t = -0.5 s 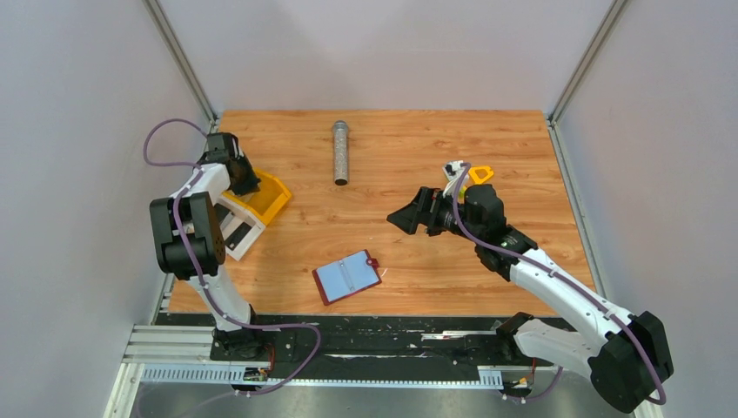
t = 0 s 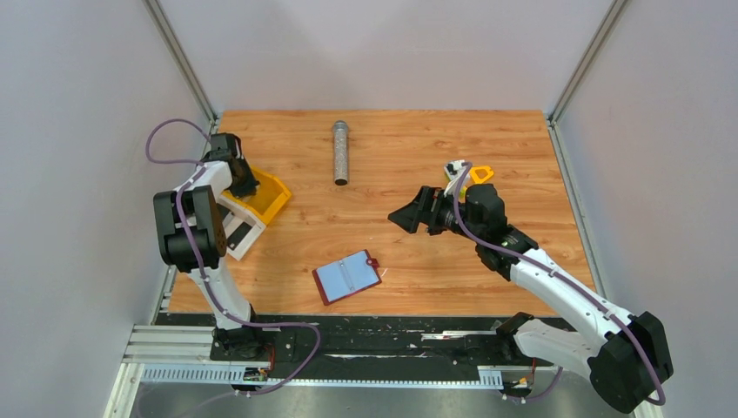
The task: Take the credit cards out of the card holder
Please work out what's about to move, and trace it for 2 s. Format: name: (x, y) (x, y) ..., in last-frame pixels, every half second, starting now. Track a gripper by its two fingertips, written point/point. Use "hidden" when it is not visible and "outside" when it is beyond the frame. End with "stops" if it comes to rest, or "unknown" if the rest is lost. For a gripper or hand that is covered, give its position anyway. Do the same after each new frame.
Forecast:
robot's left gripper: (254, 193)/(254, 193) (254, 190)/(254, 190) (263, 177)/(266, 175) (283, 176)/(304, 171) (302, 205)/(324, 207)
robot's right gripper: (390, 215)/(411, 214) (390, 215)/(411, 214) (390, 216)/(412, 215) (394, 211)/(418, 209) (412, 211)/(438, 211)

